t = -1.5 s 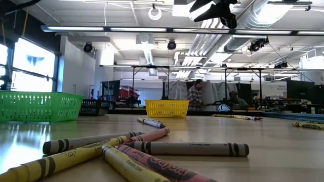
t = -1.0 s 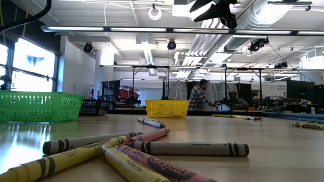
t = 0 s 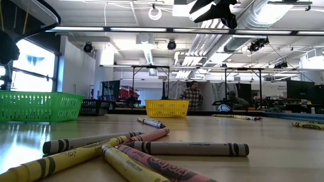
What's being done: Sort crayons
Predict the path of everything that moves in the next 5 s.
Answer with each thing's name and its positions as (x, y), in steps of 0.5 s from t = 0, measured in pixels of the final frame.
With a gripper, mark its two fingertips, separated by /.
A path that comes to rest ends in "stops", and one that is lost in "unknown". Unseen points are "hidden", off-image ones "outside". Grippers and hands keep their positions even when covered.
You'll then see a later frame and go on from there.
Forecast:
red crayon: hidden hidden hidden hidden hidden hidden (23, 54) (71, 57) (86, 81) hidden hidden
robot's left gripper: outside outside outside outside outside outside (55, 49)/(55, 49) (90, 47)/(90, 47) (97, 77)/(97, 77) (92, 86)/(95, 87) (114, 66)/(116, 62)
robot's right gripper: (190, 15)/(194, 22) (190, 13)/(194, 21) (191, 12)/(194, 19) (191, 13)/(194, 20) (191, 14)/(195, 21) (192, 15)/(196, 22) (192, 15)/(196, 22) (193, 17)/(196, 24) (195, 31)/(199, 36) (198, 39)/(202, 43) (198, 40)/(203, 44)

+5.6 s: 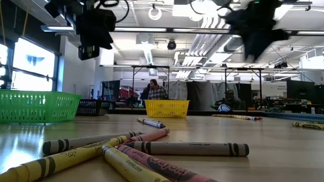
yellow crayon: (309, 125) (309, 125) (309, 125) (294, 119) (279, 112) (229, 104) (178, 95) hidden hidden hidden hidden
robot's left gripper: (111, 47)/(111, 43) (116, 29)/(117, 25) (117, 24)/(118, 19) (118, 26)/(119, 22) (124, 32)/(125, 28) (124, 40)/(125, 38) (122, 43)/(123, 42) (117, 42)/(118, 41) (113, 37)/(114, 36) (112, 38)/(113, 37) (113, 33)/(115, 32)
robot's right gripper: (246, 62)/(252, 63) (305, 82)/(311, 83) (321, 119)/outside outside (287, 115)/(287, 115) (203, 87)/(203, 87) (171, 90)/(172, 90) (168, 97)/(169, 97) (183, 94)/(186, 95) (216, 105)/(219, 105) (218, 107)/(221, 107)

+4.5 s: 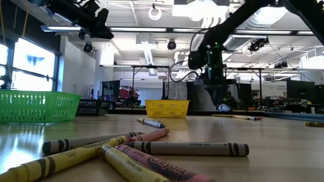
yellow crayon: (222, 116) (222, 116) (222, 116) (222, 116) (211, 108) (182, 87) (168, 84) hidden hidden hidden hidden
robot's left gripper: (112, 38)/(113, 37) (113, 33)/(115, 32) (113, 30)/(114, 29) (113, 31)/(114, 30) (113, 31)/(114, 30) (113, 31)/(114, 30) (113, 31)/(114, 30) (113, 34)/(114, 33) (112, 35)/(114, 34) (113, 31)/(114, 30) (116, 29)/(117, 28)
robot's right gripper: (216, 105)/(219, 105) (218, 107)/(221, 107) (217, 113)/(220, 114) (218, 119)/(220, 119) (213, 114)/(214, 114) (184, 84)/(184, 84) (164, 83)/(165, 83) (165, 86)/(167, 88) (235, 87)/(237, 88) (310, 93)/(317, 97) outside

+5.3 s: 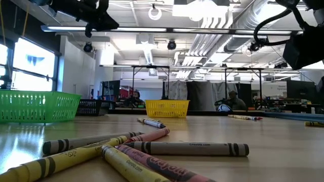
robot's left gripper: (118, 27)/(119, 25) (125, 21)/(125, 19) (127, 18)/(128, 16) (126, 22)/(127, 20) (126, 25)/(127, 23) (126, 25)/(127, 23) (126, 25)/(127, 23) (126, 26)/(127, 24) stops

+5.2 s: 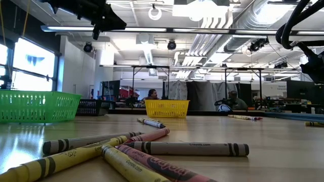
red crayon: hidden (322, 125) (256, 104) (174, 62) (167, 44) (167, 48) (166, 47) stops
robot's left gripper: (126, 28)/(126, 26) (126, 27)/(127, 25) (127, 28)/(128, 26) (136, 42)/(137, 40) (157, 41)/(158, 39) (162, 49)/(164, 42) (162, 47)/(164, 40) (162, 46)/(165, 37) (163, 46)/(166, 38) (169, 44)/(171, 38) (168, 44)/(169, 43)
robot's right gripper: outside outside (258, 107)/(258, 107) (174, 65)/(174, 65) (166, 47)/(166, 47) stops

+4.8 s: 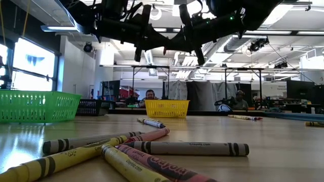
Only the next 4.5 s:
red crayon: (166, 47) (163, 51) (100, 84) hidden hidden hidden hidden hidden hidden hidden
robot's left gripper: (169, 43)/(169, 43) (164, 49)/(164, 48) (105, 83)/(105, 83) (92, 96)/(94, 96) (117, 71)/(118, 68) (125, 41)/(125, 38) (125, 42)/(126, 39) (127, 38)/(127, 35) (127, 39)/(128, 36) (127, 41)/(128, 38)
robot's right gripper: (165, 48)/(165, 48) (165, 49)/(168, 54) (174, 60)/(179, 67) (175, 62)/(180, 68) (184, 72)/(191, 80) (265, 94)/(274, 100) outside outside outside outside

